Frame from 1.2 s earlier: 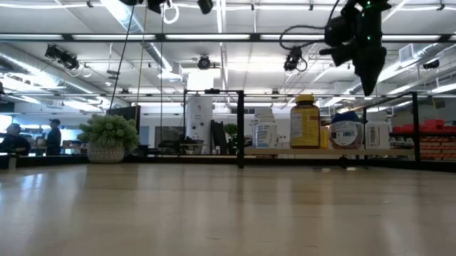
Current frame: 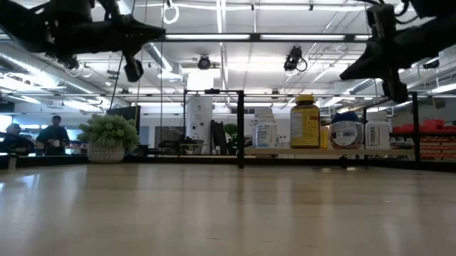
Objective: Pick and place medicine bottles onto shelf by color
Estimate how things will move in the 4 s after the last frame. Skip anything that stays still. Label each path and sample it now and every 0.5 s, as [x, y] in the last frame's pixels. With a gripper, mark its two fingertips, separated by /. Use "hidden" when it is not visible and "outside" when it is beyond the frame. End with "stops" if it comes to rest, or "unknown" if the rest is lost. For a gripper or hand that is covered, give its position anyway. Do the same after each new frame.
robot's left gripper: [166, 30]/[166, 30] [149, 61]/[149, 61] [134, 74]/[134, 74] [115, 62]/[115, 62] [117, 67]/[117, 66] [118, 64]/[117, 62] stops
robot's right gripper: [341, 78]/[341, 78] [343, 107]/[343, 108] [346, 100]/[346, 100] [360, 94]/[360, 94] [366, 97]/[366, 97] [358, 84]/[358, 85] outside outside outside

